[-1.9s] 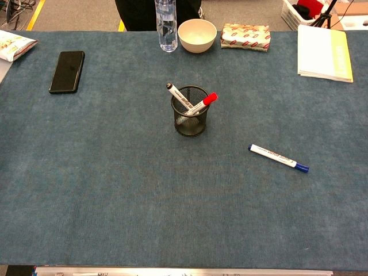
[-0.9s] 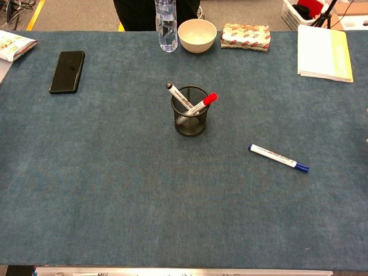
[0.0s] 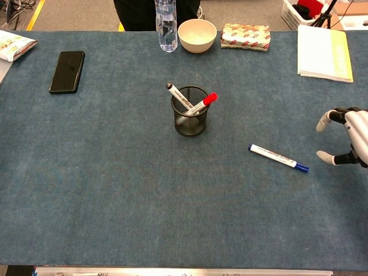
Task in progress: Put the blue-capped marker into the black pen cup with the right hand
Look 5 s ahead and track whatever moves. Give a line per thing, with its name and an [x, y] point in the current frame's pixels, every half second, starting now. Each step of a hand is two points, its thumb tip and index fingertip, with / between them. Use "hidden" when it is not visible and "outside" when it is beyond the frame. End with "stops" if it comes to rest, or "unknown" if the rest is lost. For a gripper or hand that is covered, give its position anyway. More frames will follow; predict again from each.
blue-capped marker: [279, 158] [279, 158] [279, 158] [279, 158] [280, 156] [282, 151] [282, 152] [283, 150] [286, 149] [288, 148] [289, 148]
white robot hand: [318, 153]/[319, 130] [297, 156]/[299, 136] [286, 158]/[286, 140] [279, 160]/[279, 143] [279, 162]/[280, 147] [283, 152]/[284, 137] [279, 157]/[281, 143] [282, 154]/[282, 144] [286, 152]/[286, 143] [291, 154]/[291, 143] [294, 154]/[294, 144]

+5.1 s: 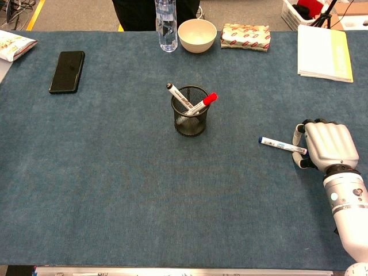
blue-capped marker: [289, 148] [289, 148] [273, 145] [263, 136] [257, 125] [258, 103] [251, 84] [237, 73] [229, 76] [222, 76] [217, 78]
white robot hand: [294, 154]/[295, 144] [294, 153]/[294, 144] [280, 151]/[279, 141] [271, 142]/[270, 133] [265, 130]/[264, 121] [267, 107]/[266, 98] [262, 88]/[260, 79] [250, 76]/[248, 66] [243, 77]/[238, 68] [235, 77]/[230, 68] [229, 76]/[224, 68]

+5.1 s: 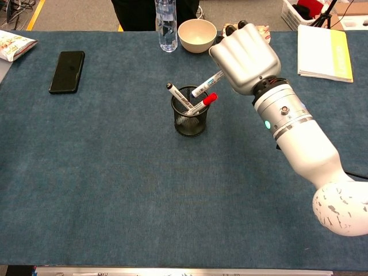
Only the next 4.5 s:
blue-capped marker: [216, 79] [204, 82] [197, 91] [198, 93] [199, 100] stops
white robot hand: [228, 76]/[223, 68] [216, 79]/[211, 71] [209, 87]/[204, 79] [210, 88]/[201, 76] [213, 90]/[186, 58] [217, 84]/[183, 39] [244, 70]/[222, 13] [279, 60]/[275, 0] outside outside

